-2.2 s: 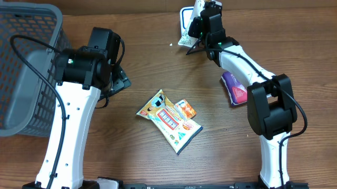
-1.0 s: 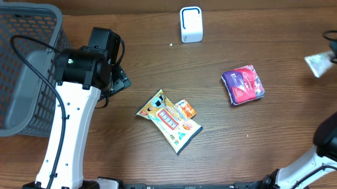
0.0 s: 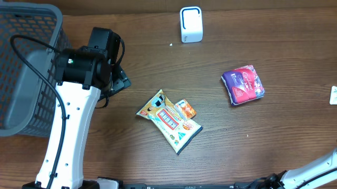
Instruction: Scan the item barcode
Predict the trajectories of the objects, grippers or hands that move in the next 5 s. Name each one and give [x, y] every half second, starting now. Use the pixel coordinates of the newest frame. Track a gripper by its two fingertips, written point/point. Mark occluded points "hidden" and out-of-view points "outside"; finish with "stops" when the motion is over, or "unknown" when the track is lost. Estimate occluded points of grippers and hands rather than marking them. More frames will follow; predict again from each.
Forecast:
purple and pink pack: [243, 85] [243, 85] [243, 85] [243, 85] [243, 85] [243, 85] [243, 85] [243, 85] [243, 85] [229, 83] [211, 81]
robot's left gripper: [88, 101]/[117, 85] [88, 101]/[117, 85] [88, 101]/[117, 85] [88, 101]/[117, 85] [88, 101]/[117, 85] [88, 101]/[117, 85] [88, 102]/[117, 85] [88, 101]/[117, 85] [94, 98]/[122, 80] [104, 97]/[130, 79] [130, 77]/[155, 64]
robot's right gripper: outside outside outside outside outside [335, 42]/outside [289, 45]/[302, 65] [268, 53]/[287, 70] [255, 67]/[272, 80] [225, 81]/[238, 90] [208, 79]/[226, 88]

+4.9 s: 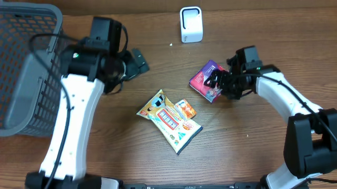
purple and pink pack: [211, 81] [211, 81] [211, 81] [191, 85] [191, 85] [192, 86] [193, 87] [195, 87] stops
robot's left gripper: [120, 81]/[146, 66] [165, 72]/[187, 67] [169, 72]/[191, 68] [163, 70]/[186, 70] [174, 72]/[192, 73] [175, 81]/[185, 81] [179, 88]/[179, 88] [178, 83]/[180, 82] [125, 73]/[146, 60] [118, 75]/[139, 63] [116, 75]/[138, 64]
robot's right gripper: [205, 83]/[222, 91] [227, 66]/[245, 76] [215, 65]/[232, 74] [194, 68]/[208, 76] [206, 62]/[223, 72] [224, 59]/[243, 70] [226, 59]/[246, 69] [212, 65]/[235, 69] [190, 68]/[212, 68] [172, 88]/[191, 84] [182, 88]/[195, 85]

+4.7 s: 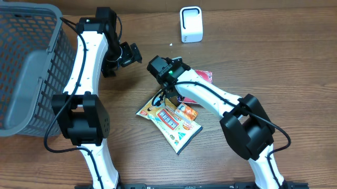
purple and pink pack: [195, 87] [196, 86] [195, 83] [194, 80] [196, 79] [200, 80] [203, 80] [206, 82] [213, 86] [217, 88] [221, 91]
robot's left gripper: [117, 75]/[139, 63] [116, 75]/[138, 64] [116, 75]/[138, 64] [116, 75]/[138, 64] [116, 75]/[138, 64] [116, 75]/[138, 63] [116, 74]/[138, 62] [116, 74]/[138, 62] [116, 74]/[138, 62] [125, 72]/[148, 62] [150, 70]/[174, 65]
robot's right gripper: [175, 89]/[193, 84] [187, 88]/[194, 86] [183, 81]/[183, 81] [184, 75]/[184, 75] [213, 80]/[213, 80] [238, 85]/[240, 85] [213, 69]/[215, 70] [189, 72]/[189, 72] [220, 77]/[220, 77] [231, 70]/[256, 76] [239, 81]/[254, 86]

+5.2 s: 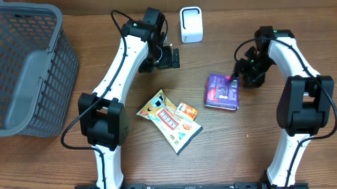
purple and pink pack: [222, 92] [207, 93] [206, 94] [200, 94] [193, 91] [195, 89] [196, 87] [192, 86] stops
small orange packet: [186, 112] [186, 112] [186, 112] [183, 111] [180, 110] [180, 110] [180, 110] [178, 111] [177, 111] stops
robot's left gripper: [152, 70]/[176, 66] [152, 71]/[176, 67] [158, 71]/[181, 67] [164, 80]/[186, 77] [166, 83]/[183, 79] [175, 90]/[185, 87] [175, 80]/[188, 76] [170, 74]/[182, 69] [170, 74]/[183, 69] [165, 76]/[182, 69] [168, 82]/[182, 77]
robot's right gripper: [229, 81]/[242, 87] [206, 79]/[219, 86] [225, 86]/[240, 91] [208, 95]/[221, 100] [206, 88]/[218, 94] [210, 85]/[221, 91] [210, 86]/[222, 92] [200, 84]/[210, 88] [196, 89]/[208, 95] [211, 74]/[227, 81] [210, 70]/[229, 78]

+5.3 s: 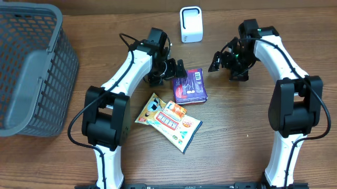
robot's left gripper: [163, 83]/[184, 75] [148, 82]/[168, 72] [144, 85]/[164, 75] [148, 85]/[166, 77] [151, 85]/[169, 77] stops
robot's right gripper: [209, 72]/[229, 79] [205, 76]/[219, 82] [200, 83]/[212, 88] [203, 76]/[213, 83] [196, 80]/[205, 85] [197, 80]/[206, 85] [197, 80]/[207, 86] [195, 79]/[211, 86] stops

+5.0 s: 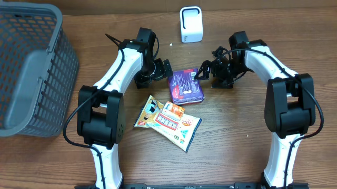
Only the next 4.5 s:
robot's right gripper: [196, 79]/[211, 86] [195, 78]/[211, 84] [195, 78]/[211, 84] [195, 78]/[211, 84] [195, 78]/[211, 84] [195, 77]/[211, 84] [194, 77]/[209, 84] [193, 80]/[206, 86] [192, 89]/[196, 91] [210, 80]/[210, 80]

